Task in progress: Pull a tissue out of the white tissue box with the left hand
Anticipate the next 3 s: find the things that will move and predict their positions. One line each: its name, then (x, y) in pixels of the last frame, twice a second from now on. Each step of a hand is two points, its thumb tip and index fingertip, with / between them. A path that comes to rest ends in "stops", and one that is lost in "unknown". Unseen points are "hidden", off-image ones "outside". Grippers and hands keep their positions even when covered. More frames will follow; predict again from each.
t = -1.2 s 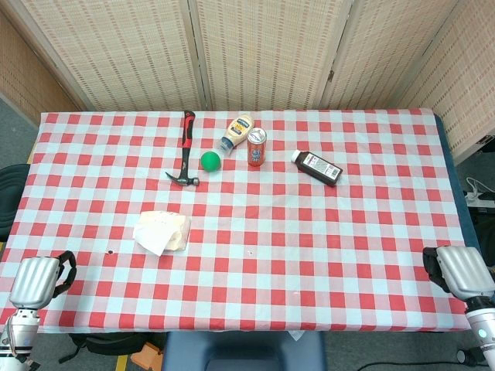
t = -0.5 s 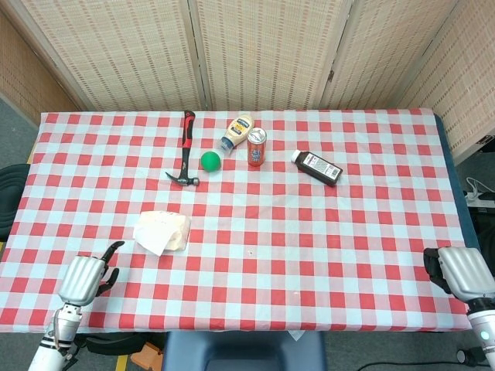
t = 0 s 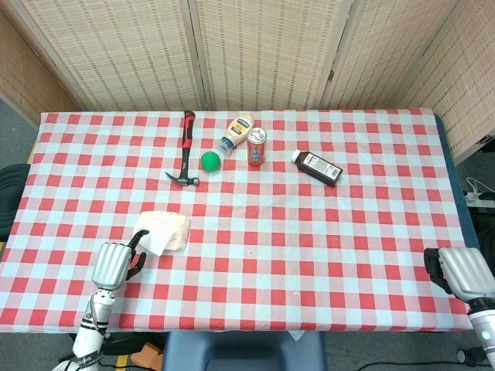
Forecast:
white tissue: (156, 235) (158, 233) (156, 234) (149, 234) (95, 248) (70, 250) (80, 249)
left robot hand: (144, 254)/(148, 232) (152, 248)/(155, 229) (146, 245)/(148, 231) (127, 240)/(128, 235) (61, 251)/(64, 246) (53, 256)/(55, 250) (72, 277)/(73, 242)

